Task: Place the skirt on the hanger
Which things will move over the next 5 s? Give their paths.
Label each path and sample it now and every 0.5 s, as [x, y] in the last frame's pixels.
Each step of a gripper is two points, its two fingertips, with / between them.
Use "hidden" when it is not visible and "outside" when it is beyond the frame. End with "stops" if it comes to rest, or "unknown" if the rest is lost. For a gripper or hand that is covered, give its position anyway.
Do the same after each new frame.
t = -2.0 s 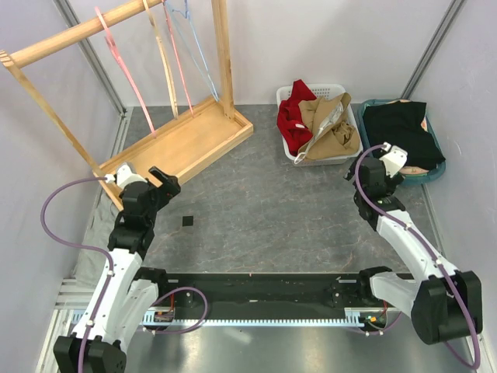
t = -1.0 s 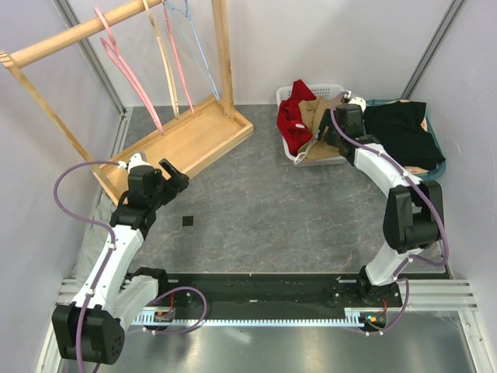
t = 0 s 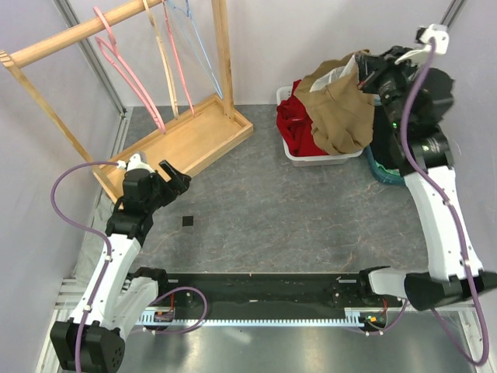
tan skirt with white lining: [339, 103] [340, 186] [329, 226] [328, 225] [327, 225] [325, 229] [323, 232] [319, 231] [256, 192] [253, 194] [265, 225]
robot's left gripper: [170, 190]/[188, 178] [187, 193]/[204, 183] [219, 206]/[234, 198] [264, 205]/[278, 203] [281, 223]/[298, 227] [275, 240]/[275, 240] [269, 246]/[269, 246] [262, 239]/[262, 239] [217, 174]/[217, 174] [203, 181]/[203, 181] [227, 236]/[227, 236]
robot's right gripper: [361, 55]/[361, 55] [357, 123]/[357, 123] [320, 212]/[320, 212] [314, 240]/[314, 240] [312, 238]/[317, 239] [319, 207]/[336, 211] [315, 187]/[335, 191] [322, 184]/[322, 184] [310, 135]/[310, 135] [309, 159]/[309, 159] [313, 224]/[313, 224]

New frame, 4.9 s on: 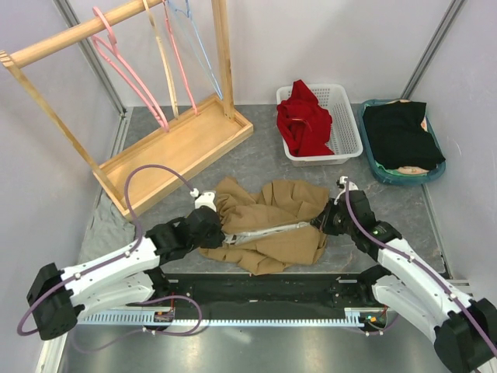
thin pink wire hanger: [179, 58] [180, 58] [180, 58] [179, 58] [180, 58] [180, 58] [181, 58] [180, 57] [172, 58] [171, 89] [198, 143]
robot's left gripper: [223, 236]/[223, 236] [225, 224]/[239, 224] [189, 193]/[211, 191] [150, 147]/[175, 141] [184, 110]/[211, 107] [182, 95]/[202, 89] [180, 87]/[195, 81] [191, 82]/[191, 82] [179, 72]/[179, 72] [170, 125]/[170, 125] [181, 181]/[181, 181]
robot's right gripper: [313, 222]/[313, 222] [302, 203]/[317, 204] [300, 195]/[314, 194] [295, 190]/[309, 189] [270, 169]/[282, 165] [269, 188]/[281, 184] [270, 190]/[282, 187] [272, 190]/[283, 187] [273, 189]/[285, 187] [277, 192]/[298, 185] [279, 178]/[296, 156]

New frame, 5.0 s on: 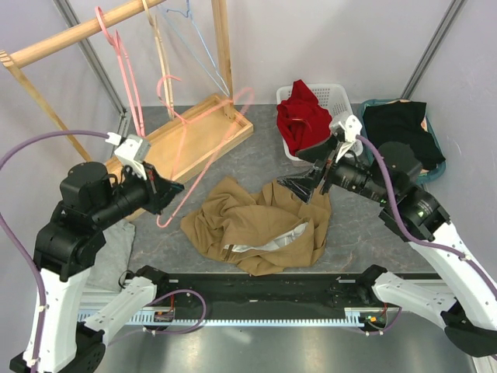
thin pink wire hanger: [201, 148] [230, 175] [251, 198] [252, 196] [253, 193] [255, 194] [270, 204] [309, 221] [320, 236] [322, 254] [325, 260]
robot's left gripper: [184, 185]/[184, 185] [212, 218]/[212, 218] [213, 226]/[213, 226] [214, 224]/[214, 224] [217, 220]/[217, 220] [218, 221]/[218, 221] [204, 200]/[217, 210] [224, 233]/[226, 234] [239, 253]/[239, 253] [233, 246]/[234, 246] [231, 234]/[236, 235]
robot's right gripper: [279, 177]/[296, 153] [269, 185]/[273, 149] [255, 188]/[250, 156] [251, 187]/[245, 158] [249, 184]/[247, 156] [237, 185]/[235, 176] [247, 190]/[247, 190] [300, 196]/[300, 196] [305, 216]/[305, 216] [304, 236]/[304, 236] [307, 242]/[307, 242]

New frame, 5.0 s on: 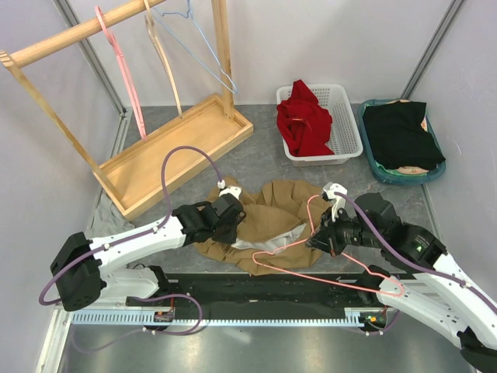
thin pink wire hanger: [325, 260] [320, 252] [314, 246] [311, 244] [307, 238] [308, 236] [309, 235] [310, 240] [311, 241] stops
robot's left gripper: [230, 235]/[235, 236] [239, 228]/[239, 228] [238, 222]/[238, 222] [239, 222]/[239, 222] [238, 221]/[244, 221] [244, 232]/[247, 233] [236, 228]/[243, 229] [239, 224]/[244, 225] [240, 226]/[240, 226] stops
robot's right gripper: [307, 242]/[307, 242] [304, 234]/[304, 234] [299, 232]/[299, 232] [300, 229]/[300, 229] [295, 219]/[295, 219] [296, 214]/[296, 214] [297, 213]/[297, 213] [298, 219]/[298, 219] [299, 221]/[299, 221] [300, 222]/[300, 222] [297, 226]/[297, 226]

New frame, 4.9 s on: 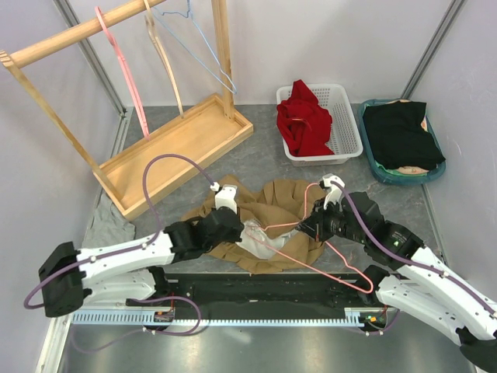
thin pink wire hanger: [311, 245] [310, 243] [311, 242] [313, 246] [313, 246] [313, 246] [313, 246] [313, 246] [311, 246] [306, 246] [300, 245]
robot's left gripper: [243, 225]/[243, 225] [238, 224]/[238, 224] [238, 240]/[245, 243] [242, 235]/[250, 238] [238, 238]/[246, 241] [236, 235]/[244, 238] [235, 232]/[243, 234] [237, 235]/[239, 236] [237, 230]/[237, 230] [235, 228]/[235, 228] [225, 232]/[225, 232]

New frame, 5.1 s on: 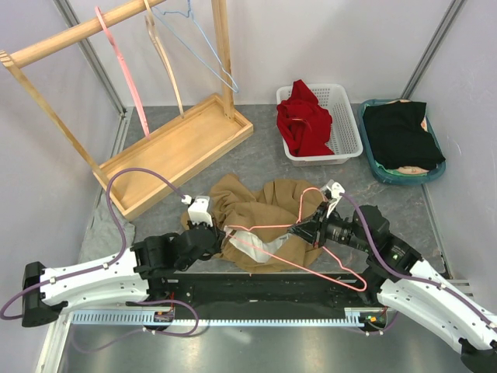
thin pink wire hanger: [299, 245] [293, 244] [287, 243] [283, 244] [275, 247] [265, 249] [260, 248] [250, 247] [250, 247] [260, 254] [269, 259]
robot's left gripper: [224, 232]/[224, 232] [220, 231]/[220, 231] [217, 231]/[217, 231] [213, 231]/[213, 231] [214, 232]/[214, 232] [218, 231]/[218, 231] [207, 234]/[211, 234] [195, 229]/[204, 227] [208, 225]/[227, 232] [236, 245]/[244, 255] [247, 253]/[248, 255]
robot's right gripper: [288, 228]/[288, 228] [283, 227]/[283, 227] [276, 226]/[276, 226] [275, 229]/[275, 229] [268, 230]/[268, 230] [255, 235]/[255, 235] [250, 233]/[250, 233] [238, 229]/[238, 229] [233, 234]/[233, 234] [245, 247]/[245, 247] [252, 252]/[252, 252]

